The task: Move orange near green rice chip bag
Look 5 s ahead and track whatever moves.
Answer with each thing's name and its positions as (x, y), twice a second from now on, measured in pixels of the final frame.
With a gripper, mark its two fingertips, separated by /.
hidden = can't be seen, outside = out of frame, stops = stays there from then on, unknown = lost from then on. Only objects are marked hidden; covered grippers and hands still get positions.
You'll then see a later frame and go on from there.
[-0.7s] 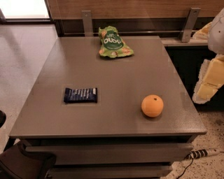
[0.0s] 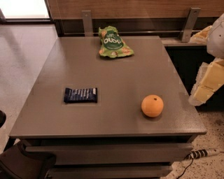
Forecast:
orange: (152, 106) (152, 106) (152, 106) (152, 106) (152, 106) (152, 106) (152, 106) (152, 104) (151, 103) (150, 102) (149, 88)
robot gripper: (191, 102)/(190, 40) (190, 121)/(189, 63) (183, 130)/(183, 74) (174, 132)/(175, 77) (165, 130)/(171, 77) (153, 128)/(164, 80) (147, 122)/(157, 83) (146, 115)/(152, 90) (145, 113)/(150, 93) (144, 112)/(149, 93) (143, 97)/(148, 79)

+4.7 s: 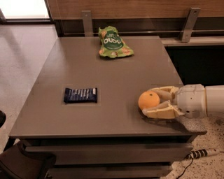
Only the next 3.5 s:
orange: (149, 101) (149, 81) (150, 60) (149, 46) (147, 46) (145, 45) stops
robot gripper: (143, 111)/(148, 92) (143, 89)/(149, 73) (143, 67)/(149, 54) (142, 52)/(149, 41) (140, 51)/(147, 41) (138, 50)/(145, 41) stops

